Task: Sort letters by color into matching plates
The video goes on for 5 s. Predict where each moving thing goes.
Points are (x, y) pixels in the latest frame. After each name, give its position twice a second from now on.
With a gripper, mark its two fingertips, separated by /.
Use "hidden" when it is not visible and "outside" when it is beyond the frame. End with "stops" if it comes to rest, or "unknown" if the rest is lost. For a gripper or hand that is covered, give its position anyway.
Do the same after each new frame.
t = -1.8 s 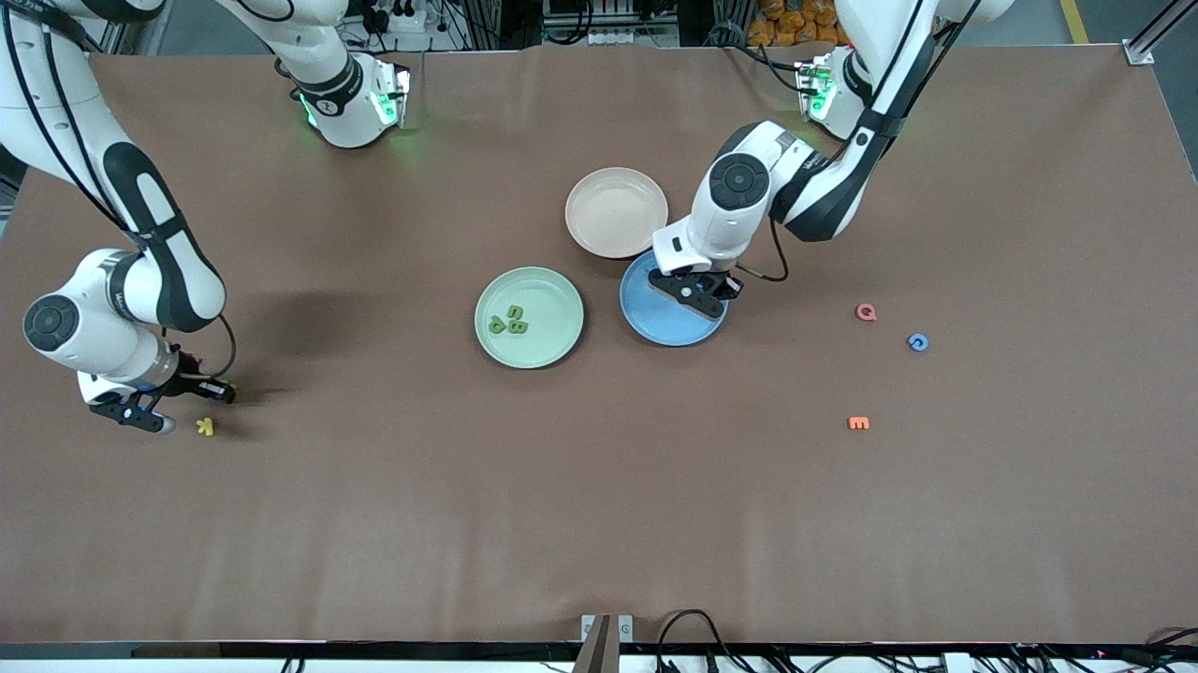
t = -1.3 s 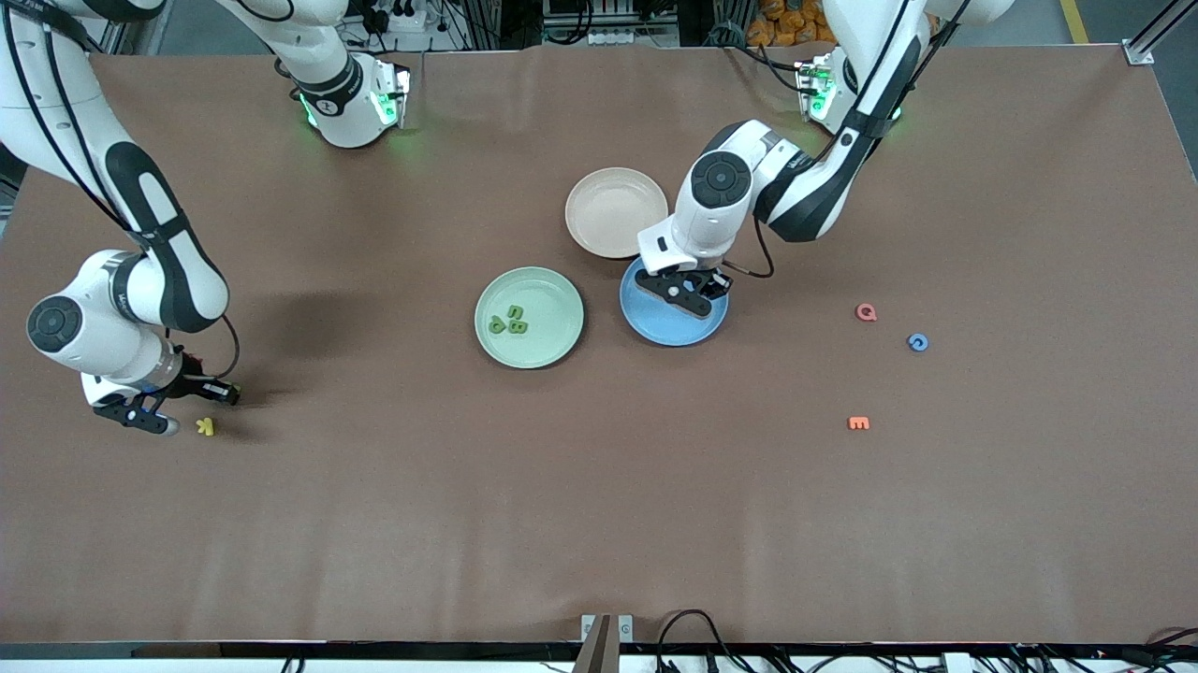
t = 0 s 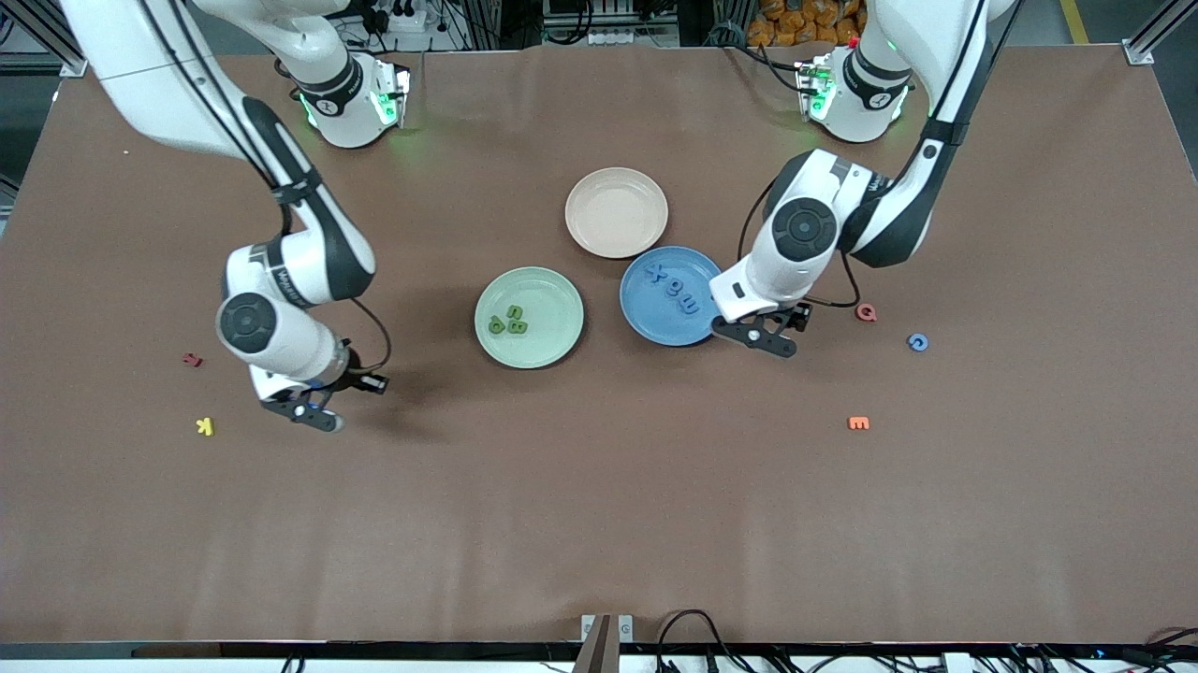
robot's left gripper: (728, 307)/(777, 325) (773, 328)/(825, 341) (826, 338)/(880, 351) (859, 339)/(912, 354) (886, 341)/(938, 358) (889, 339)/(940, 355) (896, 337)/(943, 353) stops
robot's right gripper: (360, 383)/(376, 389) (432, 357)/(449, 362) (483, 328)/(499, 333) (493, 320)/(514, 326) (471, 322)/(516, 337) (407, 355)/(453, 369) (312, 382)/(360, 394) (248, 391)/(297, 402) (211, 391)/(262, 401) (169, 368)/(225, 375) (124, 324)/(186, 329)

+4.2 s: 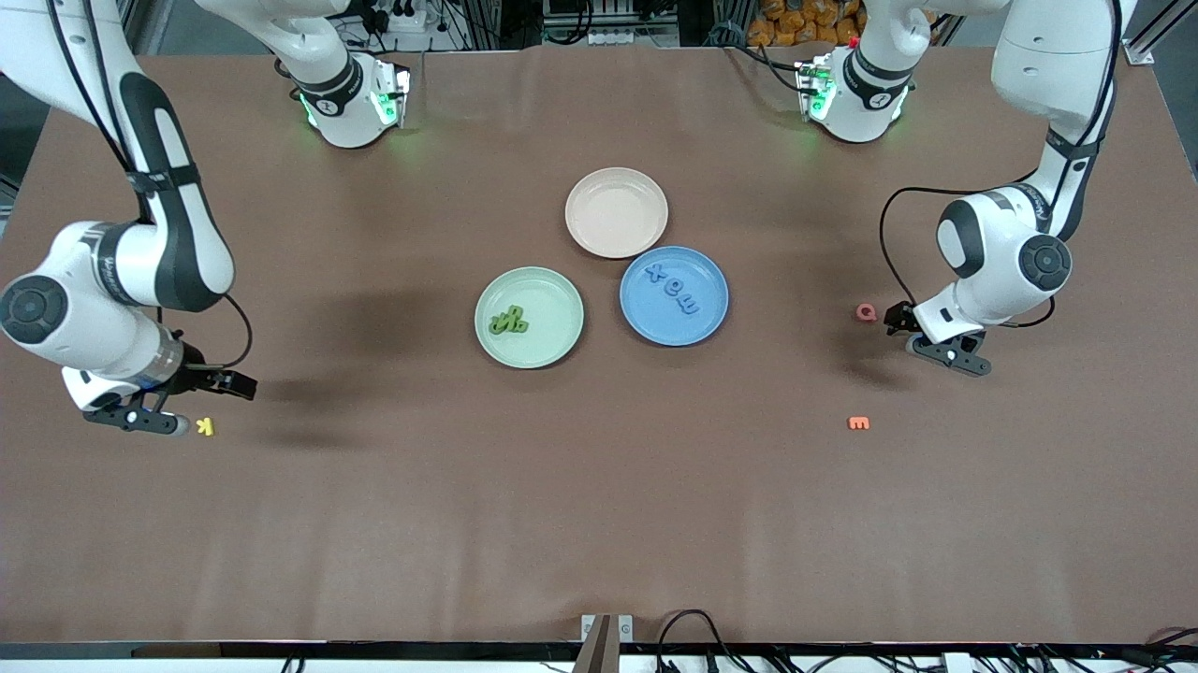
robot's left gripper: (891, 332)/(936, 348) (894, 334)/(936, 348) (899, 335)/(938, 348) (900, 336)/(935, 348) (902, 338)/(931, 348) (906, 343)/(924, 350) (893, 353)/(911, 361) (856, 358)/(873, 367) (807, 351)/(824, 360) (761, 334)/(778, 341) (722, 312)/(740, 317)
robot's right gripper: (197, 385)/(250, 394) (151, 352)/(209, 358) (105, 309)/(170, 314) (62, 290)/(136, 294) (63, 292)/(142, 292) (75, 290)/(155, 288) (72, 288)/(151, 288) (93, 290)/(164, 294) stops

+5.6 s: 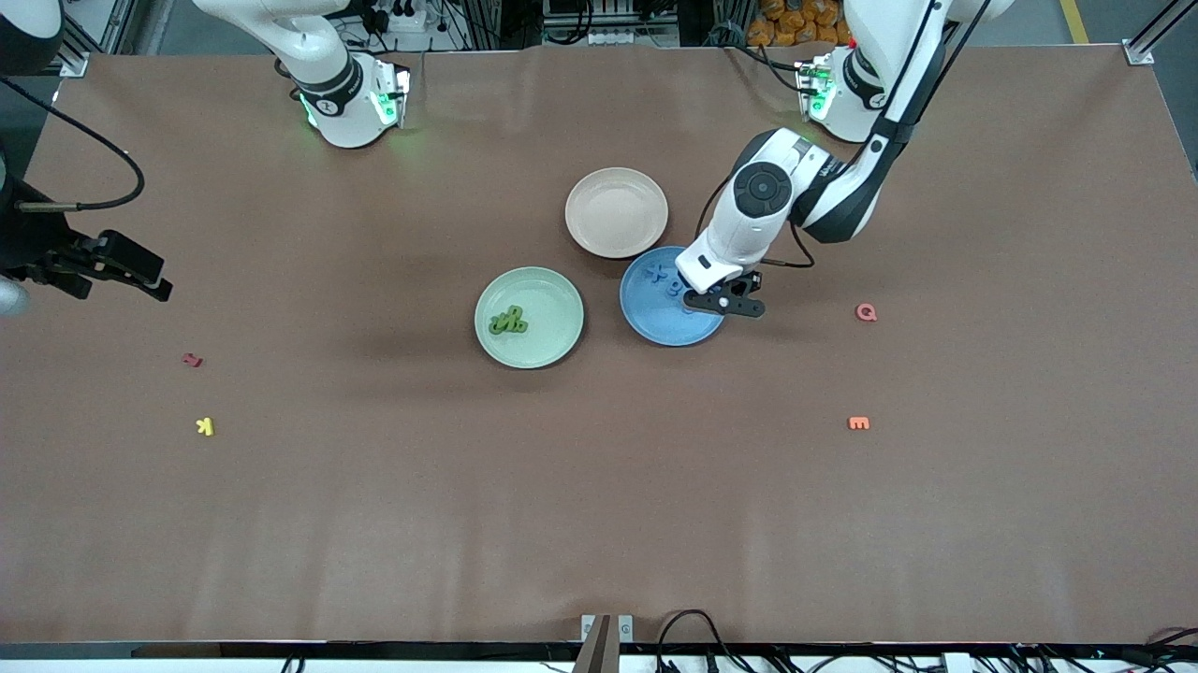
robot's left gripper: (699, 293)/(717, 296) (686, 283)/(704, 285) (671, 272)/(690, 274) (654, 270)/(702, 274) (663, 286)/(715, 292) (715, 318)/(768, 331) (761, 341)/(816, 354) (806, 358)/(864, 365) (868, 361)/(929, 366) (912, 348)/(975, 352) (945, 334)/(1012, 339)

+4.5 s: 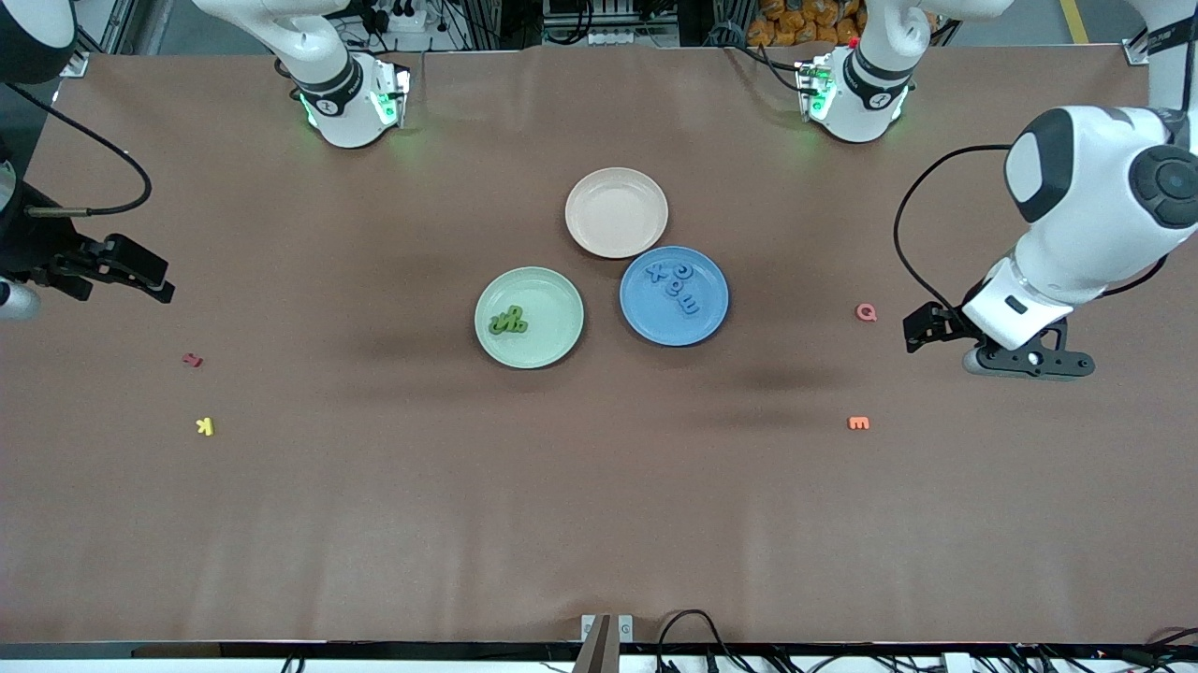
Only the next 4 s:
robot's left gripper: (911, 348)/(974, 353) (944, 335)/(1011, 340) (960, 323)/(1032, 331) (983, 318)/(1060, 326) (989, 290)/(1069, 295) (1009, 239)/(1093, 244) (994, 238)/(1078, 243) stops

